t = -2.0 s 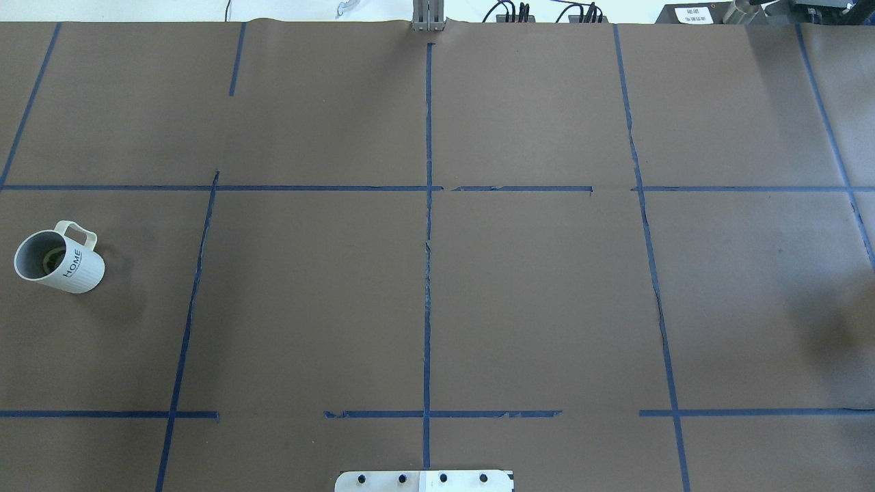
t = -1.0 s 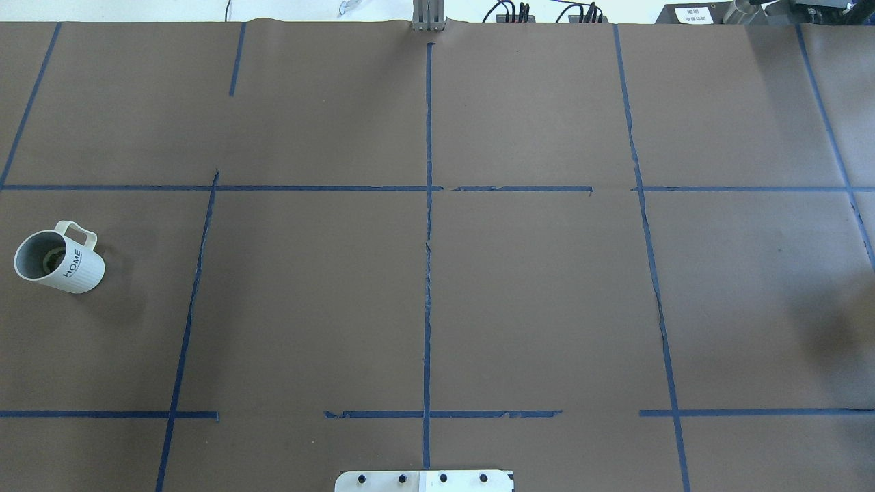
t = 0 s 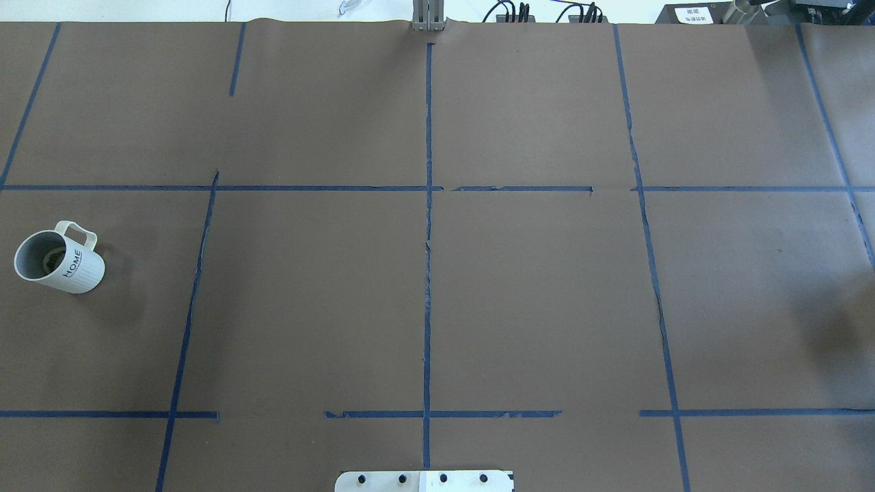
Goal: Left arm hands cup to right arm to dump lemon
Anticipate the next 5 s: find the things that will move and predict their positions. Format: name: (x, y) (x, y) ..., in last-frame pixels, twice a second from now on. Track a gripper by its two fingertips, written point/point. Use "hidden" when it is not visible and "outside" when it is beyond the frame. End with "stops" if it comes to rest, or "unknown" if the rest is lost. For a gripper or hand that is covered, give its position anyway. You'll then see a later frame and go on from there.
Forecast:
white mug: (60, 260) (60, 260) (60, 260) (96, 235) (144, 202) (259, 165) (370, 173) (424, 187) (460, 202) (479, 209) (480, 210)
lemon slice: (53, 258) (53, 258) hidden hidden hidden hidden (396, 179) hidden hidden hidden hidden
robot's left gripper: outside outside outside/(22, 252) (24, 260)/(37, 262) (88, 216)/(91, 216) (224, 174)/(226, 173) (345, 189)/(348, 188) (401, 198)/(403, 197) (431, 219)/(434, 218) (449, 230)/(452, 228) (450, 232)/(452, 230)
robot's right gripper: outside outside outside (809, 220)/(845, 194) (641, 190)/(686, 169) (528, 195)/(580, 174) (464, 216)/(521, 192) (450, 234)/(510, 210) (449, 244)/(509, 220) stops

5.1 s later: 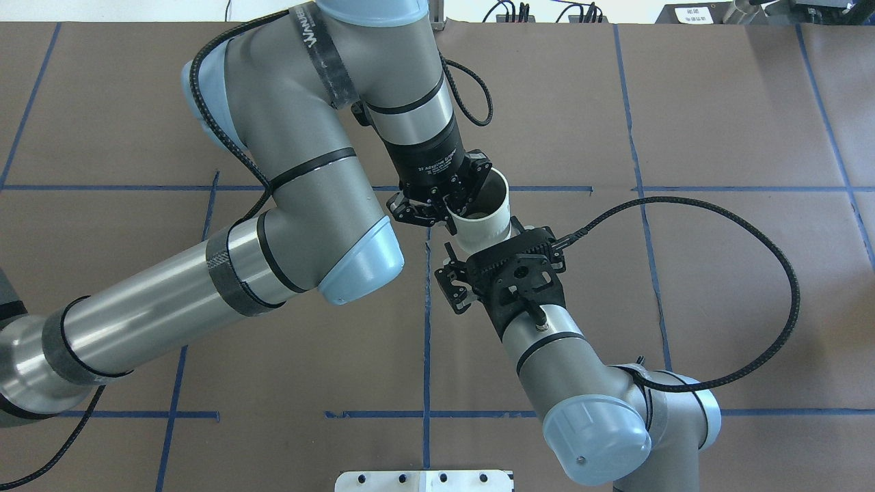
white mug: (480, 210) (482, 211) (487, 216) (488, 222) (518, 225) (570, 223) (685, 213) (773, 222) (845, 238) hidden hidden
lemon slice: hidden hidden hidden (487, 232) hidden (574, 236) hidden hidden hidden hidden hidden
robot's left gripper: (450, 233)/(453, 231) (451, 236)/(454, 234) (455, 242)/(458, 240) (458, 251)/(465, 247) (431, 235)/(486, 205) (395, 206)/(460, 168) (386, 208)/(450, 170) (383, 209)/(447, 171) (376, 212)/(440, 174) stops
robot's right gripper: (449, 245)/(509, 220) (453, 239)/(513, 216) (454, 238)/(514, 215) (460, 239)/(512, 218) (467, 245)/(518, 225) (532, 245)/(585, 227) (638, 224)/(691, 222) (741, 237)/(777, 241) (811, 242)/(829, 252) outside outside

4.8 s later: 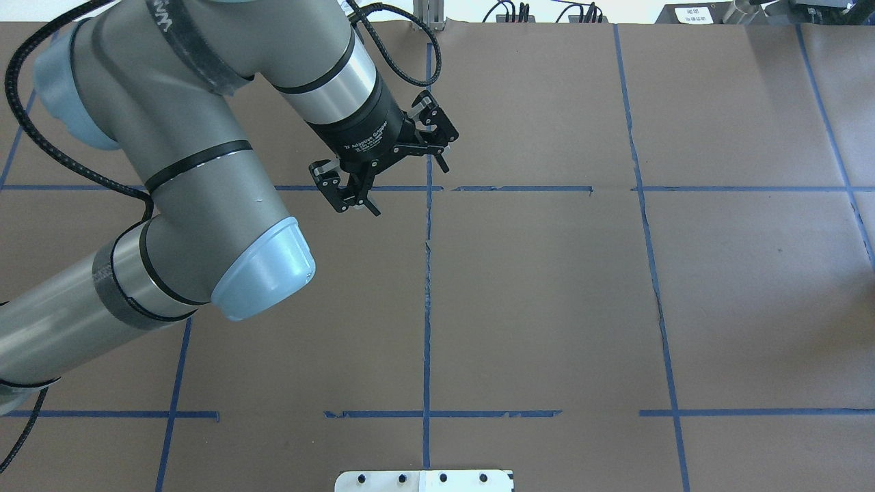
white mug: hidden hidden hidden hidden hidden hidden hidden (797, 86) (722, 100) (610, 144) (532, 194)
robot's left gripper: (376, 209)/(440, 172) (376, 207)/(440, 169) (369, 210)/(433, 173) (361, 207)/(424, 170) (360, 206)/(423, 169) (360, 206)/(423, 169) (360, 206)/(423, 169) (360, 205)/(423, 168) (363, 196)/(427, 159) (384, 199)/(449, 163) (409, 204)/(476, 175)
robot's right gripper: outside outside outside outside outside outside outside (821, 57)/(784, 103) (686, 83)/(700, 111) (569, 156)/(614, 154) (495, 205)/(547, 195)

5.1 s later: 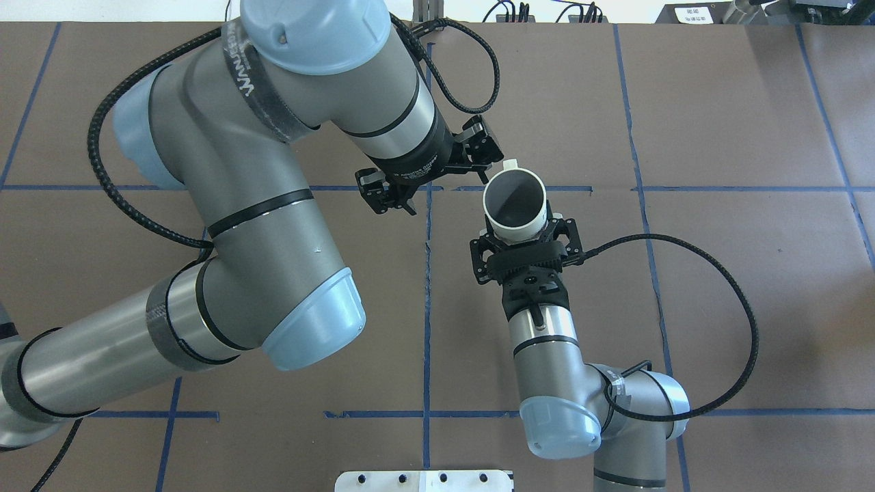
white mug: (515, 205) (502, 223) (494, 228) (490, 234) (491, 232) (488, 226) (460, 197) (355, 199) (203, 238) (114, 242) (98, 245)
robot's left gripper: (412, 208)/(479, 182) (426, 244)/(492, 222) (435, 250)/(493, 231) (441, 248)/(489, 234) (453, 243)/(460, 240) (450, 236)/(455, 234) (439, 212)/(443, 211) (325, 205)/(329, 204) (157, 234)/(160, 234) (62, 232)/(65, 232) (20, 232)/(24, 233)
robot's right gripper: (490, 214)/(542, 202) (482, 227)/(534, 213) (466, 230)/(521, 215) (462, 236)/(517, 221) (465, 237)/(520, 223) (462, 261)/(523, 243) (466, 269)/(525, 251) (482, 234)/(539, 215) (550, 186)/(609, 168) (639, 150)/(699, 132) (674, 151)/(735, 129)

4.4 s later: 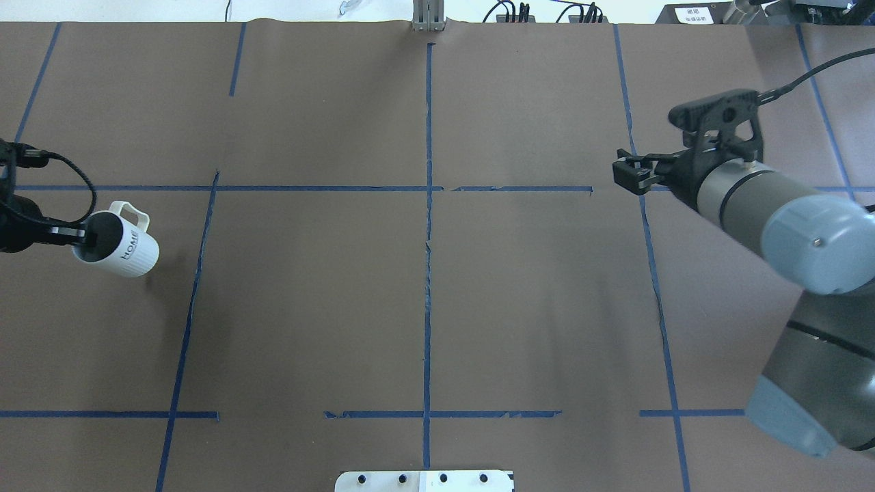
white mug: (118, 242) (101, 245) (85, 248) (71, 250) stops
robot's left gripper: (77, 231)/(80, 232) (24, 232)/(27, 232) outside/(17, 230) outside outside outside outside outside outside outside outside
robot's right gripper: (620, 154)/(681, 137) (672, 149)/(733, 128) (698, 148)/(759, 128) (814, 156)/outside outside outside outside outside stops

